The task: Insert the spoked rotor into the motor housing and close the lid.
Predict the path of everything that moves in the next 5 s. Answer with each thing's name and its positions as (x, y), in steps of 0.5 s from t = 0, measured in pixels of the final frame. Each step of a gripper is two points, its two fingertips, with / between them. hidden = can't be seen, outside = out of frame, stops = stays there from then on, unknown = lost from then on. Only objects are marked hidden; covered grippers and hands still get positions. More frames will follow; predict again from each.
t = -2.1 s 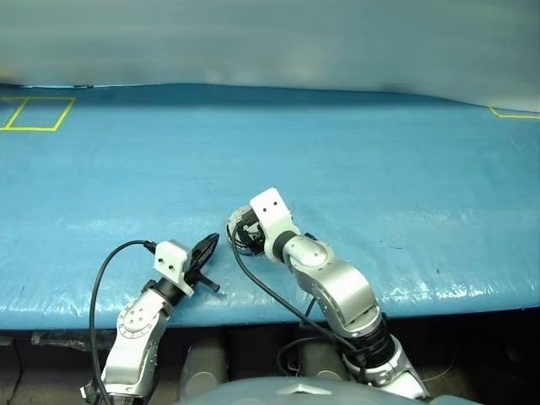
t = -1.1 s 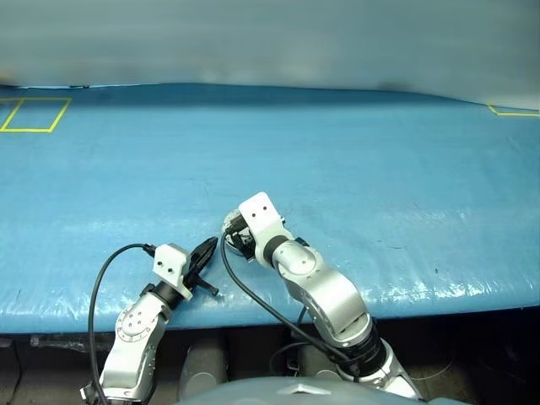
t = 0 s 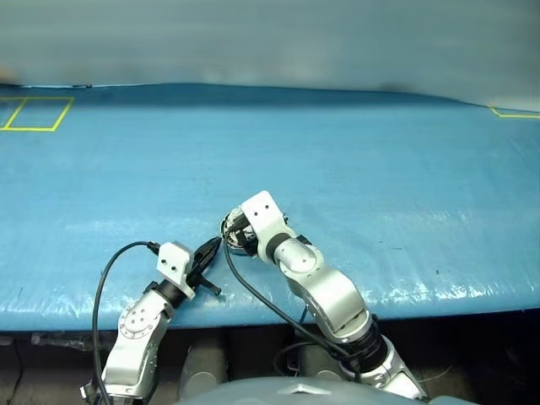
round silver lid: (246, 225) (249, 223) (262, 220) (268, 216) (256, 217) (260, 214) stops
round motor housing: (242, 233) (244, 232) (254, 232) (260, 227) (256, 224) (256, 221) stops
right gripper: (235, 229)/(256, 214) (239, 227)/(259, 212) (253, 224)/(273, 209) (258, 220)/(278, 205) (244, 219)/(267, 208) (248, 216)/(271, 207) (247, 214)/(271, 205) (239, 208)/(267, 193) (228, 201)/(262, 178) (243, 217)/(268, 187) (249, 219)/(270, 190)

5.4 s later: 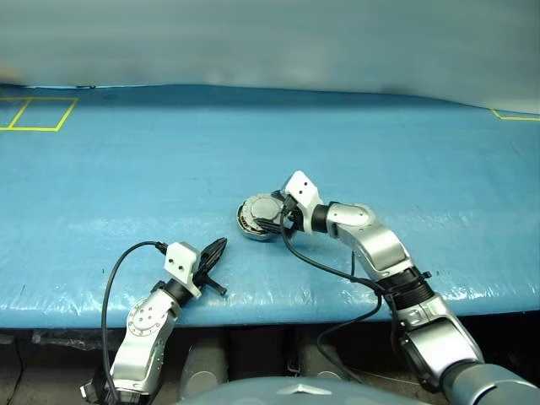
round silver lid: (262, 211) (262, 212) (258, 212) (257, 212) (256, 211) (256, 211) (255, 209) (256, 207) (258, 207) (257, 206) (241, 215)
round motor housing: (259, 219) (259, 219) (258, 218) (257, 217) (256, 216) (255, 215) (253, 213) (254, 211) (254, 210) (252, 209) (243, 216)
left gripper: (224, 237)/(228, 239) (224, 237)/(228, 239) (225, 238)/(228, 239) (226, 238)/(229, 240) (228, 239)/(231, 240) (229, 240)/(233, 241) (226, 236)/(229, 237) (213, 224)/(216, 225) (212, 222)/(215, 223) (214, 223)/(218, 225) (215, 226)/(219, 228)
right gripper: (254, 220)/(271, 193) (254, 219)/(269, 196) (249, 217)/(266, 199) (247, 215)/(266, 200) (245, 213)/(266, 200) (244, 212)/(266, 200) (244, 207)/(266, 197) (248, 205)/(270, 195) (249, 205)/(271, 195) (247, 207)/(268, 195) (231, 221)/(250, 203)

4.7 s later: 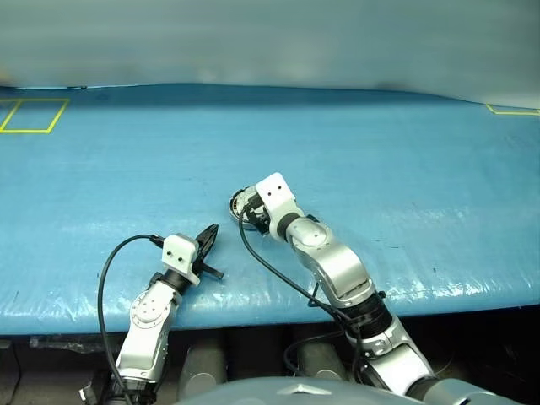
round silver lid: (256, 205) (231, 222) (234, 218) (235, 218) (236, 217) (238, 217) (241, 216) (243, 216) stops
round motor housing: (251, 208) (238, 221) (239, 220) (241, 219) (241, 220) (242, 220) (243, 221) stops
left gripper: (215, 224)/(219, 225) (215, 228)/(219, 230) (216, 228)/(219, 230) (216, 229)/(219, 231) (216, 230)/(220, 232) (217, 231)/(220, 233) (218, 232)/(221, 234) (219, 233)/(222, 235) (219, 233)/(223, 235) (219, 229)/(223, 231) (218, 209)/(222, 212)
right gripper: (246, 208)/(266, 195) (222, 229)/(240, 208) (224, 226)/(242, 206) (225, 224)/(243, 205) (227, 224)/(244, 203) (230, 225)/(245, 202) (233, 226)/(245, 200) (236, 226)/(246, 198) stops

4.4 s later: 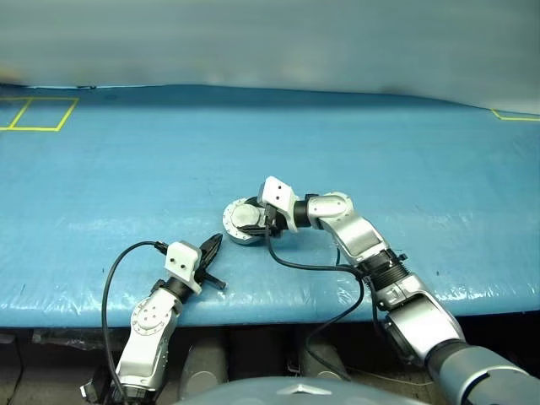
round silver lid: (245, 218) (245, 218) (245, 218) (246, 218) (246, 218) (252, 219) stops
round motor housing: (246, 224) (246, 224) (246, 224) (246, 223) (246, 223) (251, 224) stops
left gripper: (219, 233)/(223, 235) (219, 213)/(222, 215) (218, 194)/(222, 196) (225, 201)/(228, 204) (229, 207)/(233, 210) (235, 208)/(238, 212) (240, 210)/(244, 213) stops
right gripper: (238, 229)/(247, 201) (238, 228)/(247, 201) (237, 226)/(247, 201) (237, 226)/(248, 201) (237, 225)/(248, 201) (244, 225)/(259, 201) (251, 225)/(270, 202) (264, 221)/(285, 214) (268, 220)/(275, 228) (259, 224)/(263, 234) (256, 234)/(258, 241)

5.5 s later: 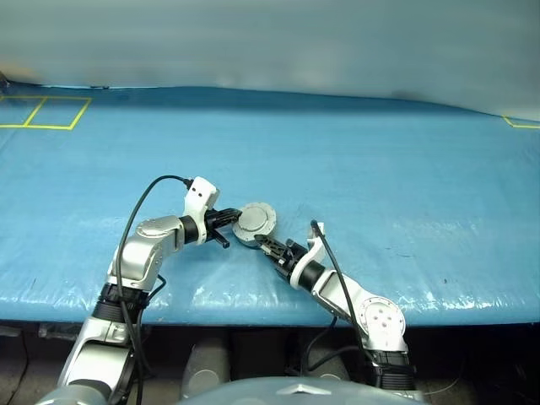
round silver lid: (254, 221) (255, 218) (257, 217) (257, 217) (255, 217) (262, 209) (248, 187) (235, 193) (237, 192) (230, 179) (224, 159)
round motor housing: (254, 226) (255, 223) (257, 222) (257, 222) (255, 222) (262, 214) (249, 193) (236, 199) (237, 197) (230, 184) (224, 163)
left gripper: (240, 210)/(242, 213) (239, 210)/(241, 213) (240, 210)/(243, 213) (240, 210)/(242, 214) (240, 210)/(237, 214) (231, 200)/(228, 205) (237, 194)/(238, 215) (229, 184)/(233, 212) (231, 185)/(232, 201) (226, 172)/(225, 185) (225, 151)/(220, 163)
right gripper: (255, 235)/(257, 242) (259, 231)/(261, 238) (265, 219)/(267, 231) (268, 221)/(269, 232) (266, 223)/(267, 233) (273, 215)/(274, 225) (262, 193)/(264, 205) (250, 199)/(252, 211) (250, 198)/(254, 211) (237, 234)/(263, 226) (264, 226)/(297, 212)

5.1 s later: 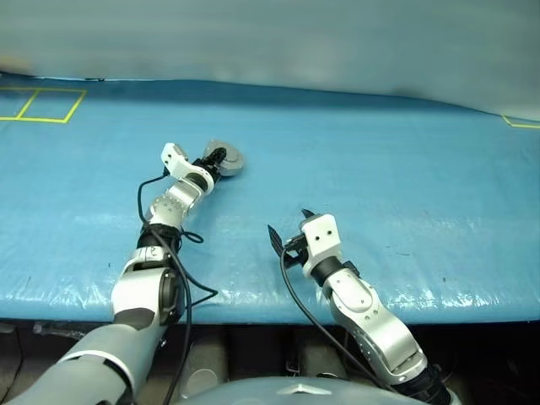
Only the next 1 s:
round silver lid: (224, 156) (218, 155) (211, 161)
round motor housing: (223, 160) (217, 159) (212, 167)
left gripper: (224, 149)/(219, 160) (230, 150)/(212, 157) (230, 218)/(204, 214)
right gripper: (268, 224)/(302, 209) (268, 226)/(303, 214) (262, 230)/(294, 218)

